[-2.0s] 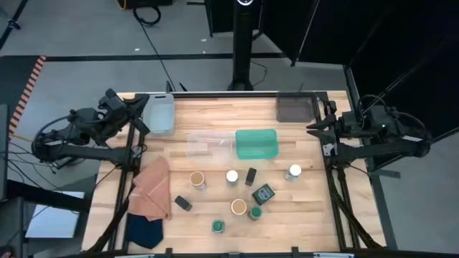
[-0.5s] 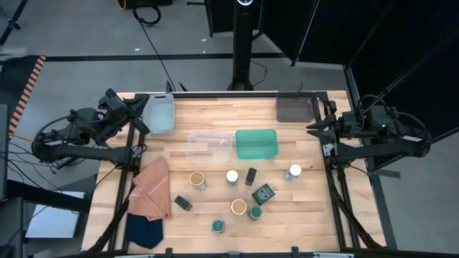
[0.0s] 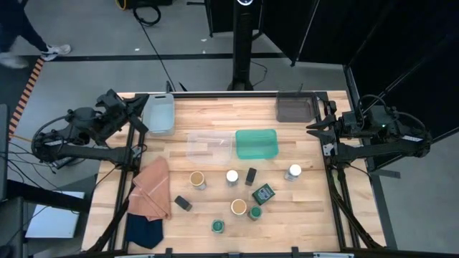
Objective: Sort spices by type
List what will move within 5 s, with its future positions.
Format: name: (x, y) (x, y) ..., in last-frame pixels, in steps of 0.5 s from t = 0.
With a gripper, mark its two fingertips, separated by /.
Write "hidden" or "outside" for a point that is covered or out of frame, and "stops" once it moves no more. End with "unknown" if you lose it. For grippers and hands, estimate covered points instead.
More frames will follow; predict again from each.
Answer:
robot's left gripper: (150, 94)/(150, 94) (155, 101)/(155, 101) (157, 106)/(157, 106) (155, 103)/(155, 103) (158, 115)/(158, 115) (153, 124)/(153, 124) (177, 145)/(177, 145) (185, 156)/(185, 156) (194, 177)/(194, 177) (199, 179)/(199, 187) (195, 179)/(194, 189)
robot's right gripper: (306, 132)/(305, 128) (306, 132)/(305, 128) (307, 129)/(306, 125) (317, 120)/(316, 115) (320, 117)/(319, 113) (321, 126)/(320, 123) (307, 137)/(306, 135) (297, 147)/(295, 145) (297, 147)/(296, 145) (294, 150)/(293, 143) (293, 147)/(293, 136)

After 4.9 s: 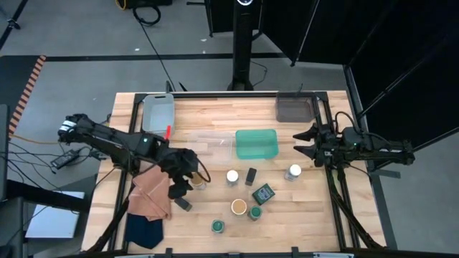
robot's left gripper: (194, 178)/(193, 189) (198, 177)/(197, 190) (198, 170)/(199, 184) (199, 172)/(199, 187) (199, 170)/(200, 186) (200, 170)/(200, 186) (197, 171)/(198, 187) (201, 172)/(202, 188) (201, 174)/(202, 186) (195, 166)/(199, 178) (175, 127)/(185, 136)

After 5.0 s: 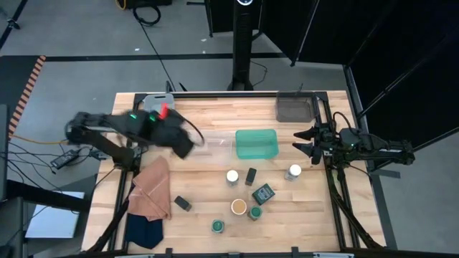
spice jar with tan lid: hidden hidden (153, 97) (158, 97) (165, 102) stops
robot's left gripper: (175, 127)/(185, 136) (138, 94)/(152, 95) (148, 93)/(160, 93) (154, 93)/(165, 92) (159, 98)/(170, 98) (155, 99)/(169, 97) (162, 93)/(176, 95) (171, 77)/(185, 82) (182, 77)/(195, 85) stops
robot's right gripper: (292, 144)/(294, 135) (292, 144)/(294, 135) (292, 144)/(294, 135) (292, 144)/(294, 135) (292, 144)/(294, 135) (292, 144)/(294, 135) (293, 143)/(294, 133) (294, 150)/(295, 139) (292, 167)/(293, 155) (293, 172)/(295, 160) (291, 176)/(294, 163)

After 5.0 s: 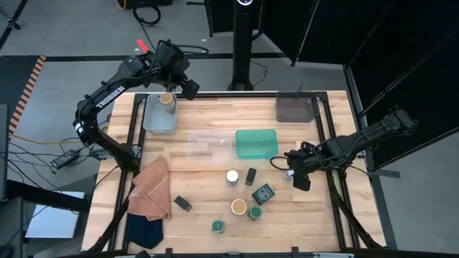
spice jar with white lid: (293, 173) (293, 173) (293, 173) (291, 173) hidden (290, 150) (289, 125) (287, 101) (285, 98) stops
robot's right gripper: (291, 176)/(294, 163) (291, 175)/(294, 160) (294, 175)/(297, 159) (292, 177)/(294, 162) (291, 174)/(293, 165) (289, 165)/(292, 156) (294, 125)/(300, 118) (290, 103)/(298, 98) (284, 103)/(291, 99) (280, 101)/(293, 94) (277, 99)/(285, 87)

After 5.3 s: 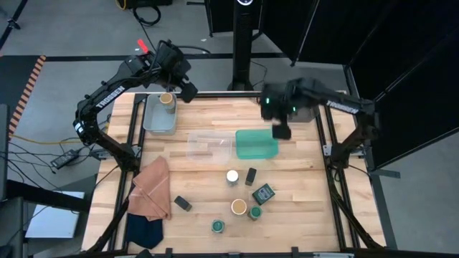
robot's left gripper: (184, 77)/(195, 89) (186, 81)/(195, 94) (196, 93)/(201, 108) (195, 119)/(193, 138) (183, 126)/(187, 140) stops
robot's right gripper: (274, 130)/(275, 115) (272, 173)/(268, 156) (267, 188)/(264, 172) (268, 199)/(265, 183) (264, 199)/(258, 184) (267, 204)/(260, 190) (269, 203)/(260, 188) (266, 203)/(257, 186) (265, 202)/(257, 186) (263, 200)/(259, 188) (259, 194)/(258, 182)

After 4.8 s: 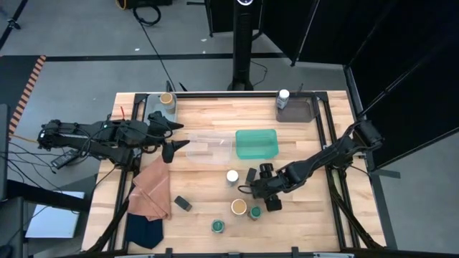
dark green spice tin: (259, 191) (257, 183) (260, 158) (263, 136) (264, 134) (262, 133) (261, 134) (260, 135) (259, 134) stops
robot's left gripper: (185, 126)/(190, 141) (185, 126)/(190, 140) (185, 121)/(191, 135) (184, 119)/(191, 133) (197, 119)/(204, 134) (231, 125)/(231, 137) (243, 123)/(245, 128) (252, 123)/(255, 127) (251, 120)/(255, 125) (251, 121)/(256, 127) (250, 123)/(255, 129)
robot's right gripper: (260, 196)/(258, 183) (257, 190)/(259, 177) (257, 162)/(265, 152) (258, 139)/(268, 133) (259, 137)/(270, 130) (257, 138)/(268, 129) (256, 140)/(266, 130) (255, 140)/(266, 131) (255, 138)/(265, 129) (254, 138)/(264, 129) (252, 135)/(262, 126)

